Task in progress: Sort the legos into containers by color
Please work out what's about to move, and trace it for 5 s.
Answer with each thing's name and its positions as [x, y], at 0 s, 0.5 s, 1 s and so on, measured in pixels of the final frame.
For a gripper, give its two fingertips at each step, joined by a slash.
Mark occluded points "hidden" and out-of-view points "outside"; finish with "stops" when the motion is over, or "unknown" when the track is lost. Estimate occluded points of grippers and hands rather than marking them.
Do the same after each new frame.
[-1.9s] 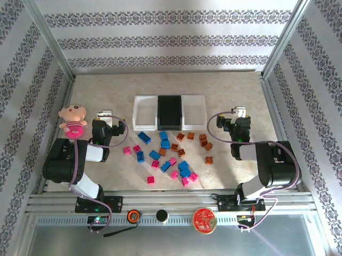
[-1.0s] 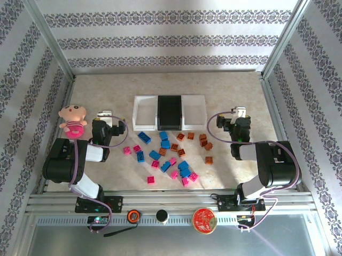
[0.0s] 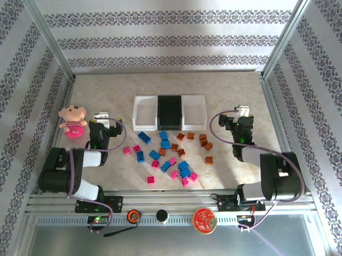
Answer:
orange lego brick: [209, 160] [209, 160] [209, 160] [209, 160] [209, 160] hidden hidden hidden [190, 116] [187, 111] [187, 111]
robot's left gripper: [99, 119]/[117, 119] [89, 113]/[105, 105] [92, 120]/[100, 108] [101, 115]/[105, 105] [113, 124]/[117, 113] [112, 124]/[117, 114] [111, 125]/[118, 115] [117, 128]/[124, 118] [116, 131]/[126, 121] [121, 137]/[134, 131] [120, 152]/[130, 148]
robot's right gripper: [225, 113]/[244, 115] [241, 110]/[257, 121] [227, 115]/[241, 126] [208, 135]/[222, 140] [208, 154]/[220, 157] [204, 160]/[215, 161] [205, 160]/[210, 161] [194, 121]/[198, 121] [186, 108]/[196, 108] [192, 110]/[203, 110] [192, 120]/[203, 120]

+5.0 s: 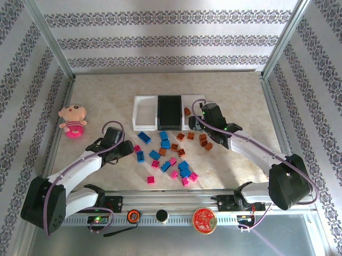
robot's left gripper: [120, 152]/[130, 148] [122, 153]/[129, 151] [125, 147]/[130, 146] [144, 115]/[149, 114] [144, 113]/[155, 111] [134, 119]/[151, 117] [126, 129]/[144, 127] [125, 138]/[143, 135] stops
robot's right gripper: [192, 120]/[203, 120] [191, 123]/[202, 122] [191, 129]/[202, 128] [193, 135]/[205, 134] [193, 135]/[206, 134] [191, 141]/[208, 140] [190, 142]/[206, 141] [188, 165]/[200, 161] [184, 189]/[193, 181] [183, 187]/[192, 181] [182, 183]/[186, 180]

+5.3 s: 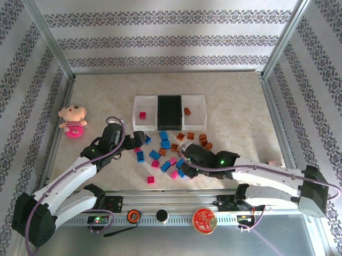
pink lego brick: hidden hidden hidden [141, 119] [150, 120] [152, 121] [152, 121] [152, 121] hidden [152, 121] [152, 121]
blue lego brick: [141, 156] [141, 156] [141, 156] [141, 156] [141, 156] hidden hidden hidden hidden [172, 121] [172, 121]
robot's left gripper: [125, 139]/[142, 136] [125, 139]/[142, 136] [122, 141]/[139, 138] [120, 144]/[137, 141] [123, 149]/[138, 146] [134, 156]/[146, 156] [139, 157]/[144, 157] [158, 131]/[163, 131] [169, 113]/[175, 113] [163, 113]/[178, 112] [144, 133]/[160, 133]
robot's right gripper: [184, 168]/[187, 165] [188, 116]/[192, 116] [161, 114]/[164, 113] [138, 113]/[145, 110] [151, 116]/[160, 112] [171, 136]/[181, 132] [174, 136]/[184, 133] [183, 136]/[193, 133] [191, 144]/[201, 142] [190, 155]/[200, 153] [178, 168]/[189, 163]

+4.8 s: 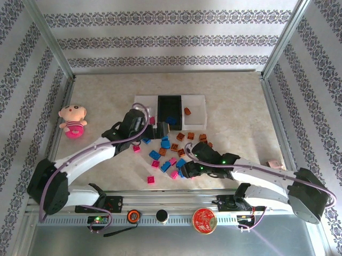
blue lego brick: [181, 164] hidden hidden hidden hidden hidden hidden [165, 107] stops
robot's left gripper: [151, 128]/[167, 128] [137, 137]/[154, 137] [135, 140]/[152, 139] [135, 139]/[151, 139] [134, 140]/[151, 140] [130, 142]/[147, 141] [131, 145]/[143, 143] [134, 148]/[140, 146] [137, 132]/[142, 131] [143, 106]/[147, 105] [139, 105]/[152, 101]
robot's right gripper: [183, 170]/[193, 165] [175, 166]/[186, 160] [177, 166]/[185, 161] [183, 162]/[189, 159] [173, 129]/[179, 127] [165, 109]/[173, 108] [166, 112]/[177, 110] [170, 118]/[180, 116] [180, 130]/[190, 127] [187, 145]/[197, 143] [196, 149]/[207, 147]

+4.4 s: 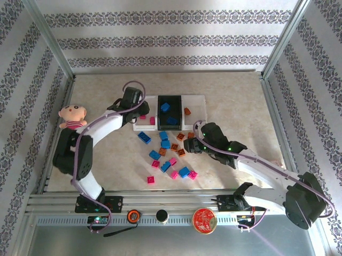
robot's left gripper: [141, 109]/[145, 108] [140, 104]/[152, 100] [140, 124]/[153, 121] [138, 129]/[151, 125] [136, 135]/[151, 130] [132, 140]/[147, 136] [131, 143]/[146, 138] [130, 146]/[145, 141] stops
robot's right gripper: [186, 142]/[196, 140] [192, 151]/[204, 149] [202, 144]/[214, 144] [202, 147]/[209, 147] [199, 141]/[204, 141] [185, 110]/[190, 109] [185, 108]/[196, 107] [197, 139]/[208, 139] [197, 142]/[206, 143] [201, 141]/[206, 142] [189, 116]/[194, 116]

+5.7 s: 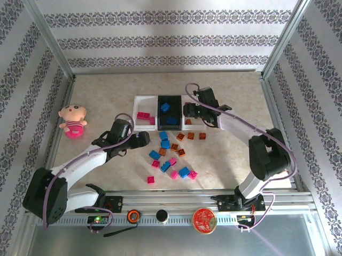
robot's left gripper: [131, 142]/[147, 138] [137, 137]/[152, 135] [138, 138]/[146, 137] [145, 134]/[150, 134] [169, 107]/[174, 107] [170, 104]/[182, 104] [154, 109]/[170, 109] [139, 134]/[156, 132] [136, 138]/[152, 136] [135, 142]/[152, 140] [137, 145]/[154, 144]
robot's right gripper: [186, 110]/[197, 110] [190, 117]/[201, 117] [192, 117]/[203, 118] [195, 122]/[206, 122] [194, 136]/[205, 136] [188, 148]/[199, 147] [177, 155]/[187, 152] [176, 153]/[185, 150] [182, 152]/[187, 151] [193, 118]/[198, 118] [186, 107]/[196, 108]

